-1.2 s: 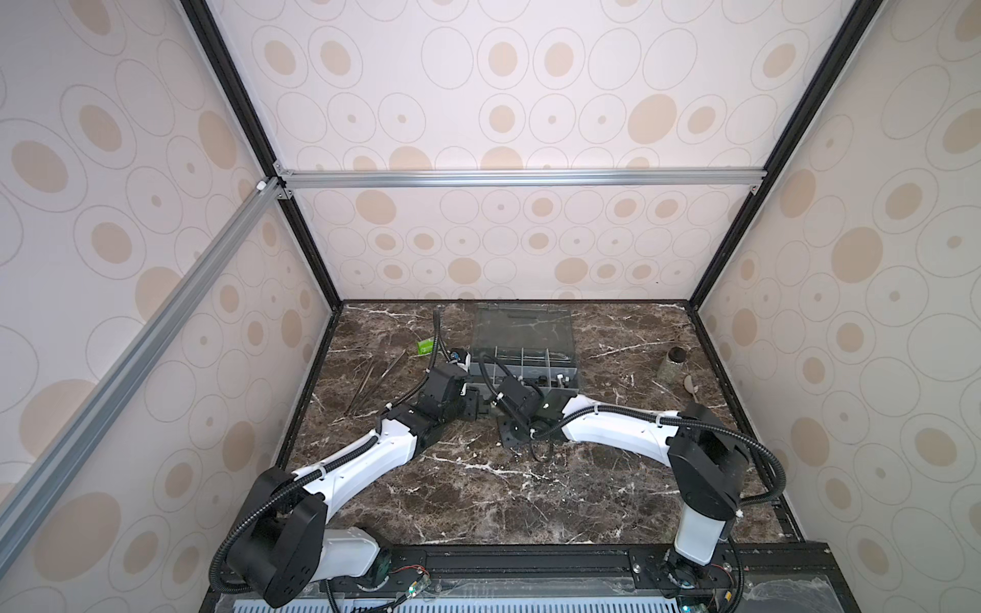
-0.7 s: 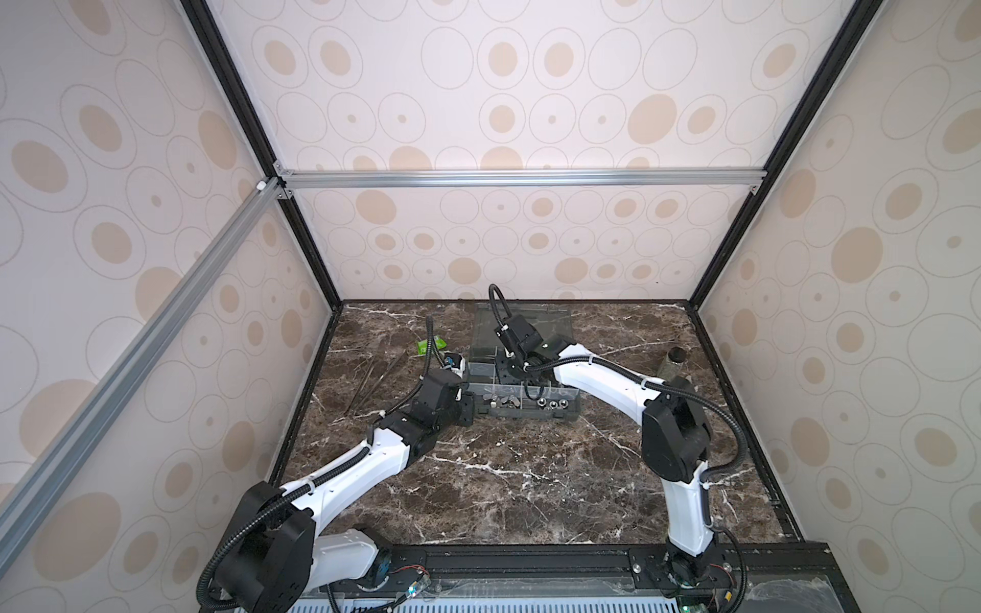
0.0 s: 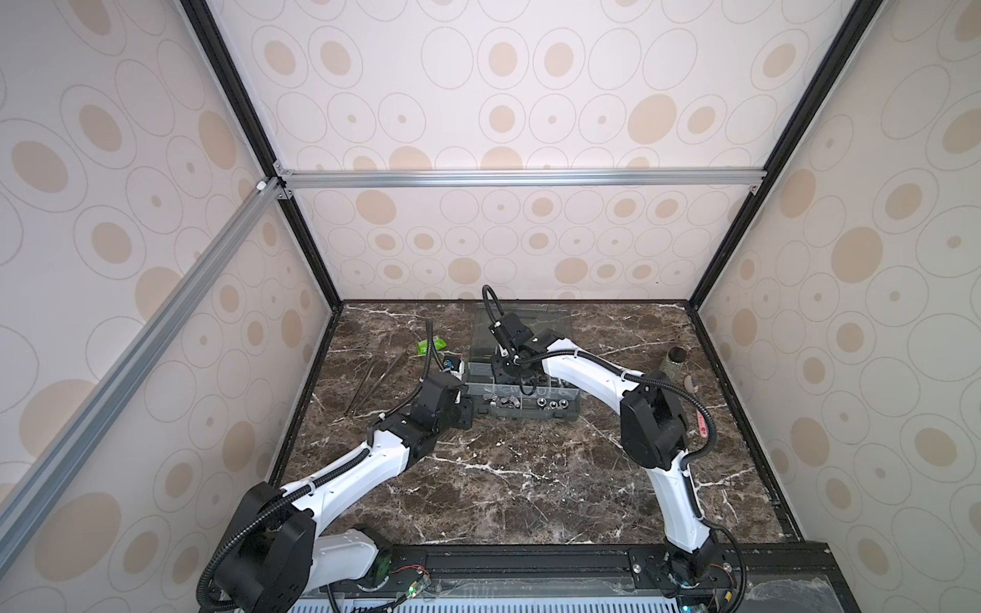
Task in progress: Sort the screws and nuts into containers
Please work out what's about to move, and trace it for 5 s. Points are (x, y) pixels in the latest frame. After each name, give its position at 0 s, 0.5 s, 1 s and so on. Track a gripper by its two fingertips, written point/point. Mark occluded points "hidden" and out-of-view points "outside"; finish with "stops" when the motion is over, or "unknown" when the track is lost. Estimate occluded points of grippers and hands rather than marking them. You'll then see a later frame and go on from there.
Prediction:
left gripper: (449, 371)/(461, 368) (449, 371)/(461, 368) (446, 368)/(458, 365) (419, 362)/(433, 359) (394, 364)/(410, 361) (383, 383)/(400, 380) (380, 398)/(397, 395) (374, 386)/(389, 383) (368, 382)/(382, 379) stops
right gripper: (498, 375)/(504, 377) (500, 379)/(507, 380) (524, 375)/(532, 377) (584, 358)/(594, 356) (624, 359)/(637, 356) (636, 381)/(650, 378) (635, 382)/(648, 380) (639, 371)/(653, 369) (653, 365)/(667, 365) stops

